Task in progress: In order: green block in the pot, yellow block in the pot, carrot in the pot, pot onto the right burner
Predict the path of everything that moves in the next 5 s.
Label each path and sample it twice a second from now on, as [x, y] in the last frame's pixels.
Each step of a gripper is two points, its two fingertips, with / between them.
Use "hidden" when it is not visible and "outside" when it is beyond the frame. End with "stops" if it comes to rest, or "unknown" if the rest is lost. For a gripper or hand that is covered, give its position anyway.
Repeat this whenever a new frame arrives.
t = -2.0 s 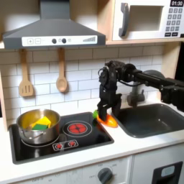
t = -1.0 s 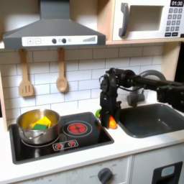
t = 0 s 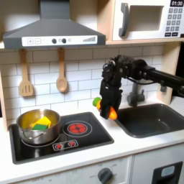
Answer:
orange toy carrot: [105, 108] [99, 108] [88, 102] [72, 101] [58, 102] [52, 107] [47, 114] [42, 117] [38, 120] [34, 121] [31, 124]
gripper: [105, 116]/[111, 110] [100, 117]/[106, 111] [91, 113]/[97, 106] [72, 107]/[78, 101] [58, 110]/[65, 103] [52, 113]/[59, 107] [47, 121]/[54, 114] [42, 124]/[50, 116] [38, 122]/[49, 112] [44, 117]/[56, 108] [49, 120]/[61, 111]

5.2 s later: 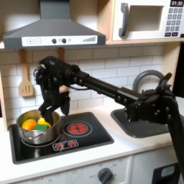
orange toy carrot: [29, 125] [29, 125] [29, 125] [29, 125] [29, 125] [30, 125] [32, 129] [35, 130] [41, 127] [46, 124] [52, 123]
silver metal pot: [39, 127] [39, 127] [39, 127] [39, 127] [39, 127] [39, 127] [41, 129] [44, 130] [49, 127] [54, 125] [60, 123]
green block: [41, 129] [41, 129] [41, 129] [41, 129] [41, 129] [42, 129] [47, 130] [50, 131] [56, 128] [61, 125] [67, 124]
yellow block: [43, 123] [43, 123] [43, 123] [43, 123] [43, 123] [43, 123] [42, 123] [43, 124] [49, 122] [55, 120] [61, 119]
gripper: [51, 120]/[63, 112] [54, 119]/[67, 111] [49, 123]/[63, 114] [47, 122]/[61, 114] [50, 120]/[64, 113] [55, 126]/[66, 121] [61, 123]/[64, 122] [64, 122]/[64, 122] [70, 119]/[71, 119] [76, 118]/[76, 118] [81, 117]/[81, 117]

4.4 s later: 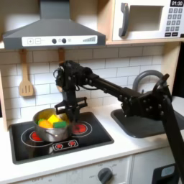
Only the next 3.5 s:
orange toy carrot: [45, 124] [51, 123] [56, 122] [59, 120] [62, 118] [64, 119] stops
silver metal pot: [53, 125] [59, 124] [64, 122] [67, 120] [70, 118] [72, 119] [74, 120] [74, 120]
green block: [60, 126] [66, 124] [70, 123] [73, 121] [75, 118] [77, 120] [79, 121] [79, 121]
yellow block: [54, 120] [60, 119] [64, 117] [67, 115] [70, 113] [72, 115] [74, 116] [74, 116]
gripper: [74, 118]/[75, 118] [81, 117]/[81, 117] [83, 115]/[84, 115] [85, 112]/[85, 112] [87, 111]/[88, 111] [90, 115]/[90, 115] [90, 116]/[93, 115] [85, 110]/[97, 107]

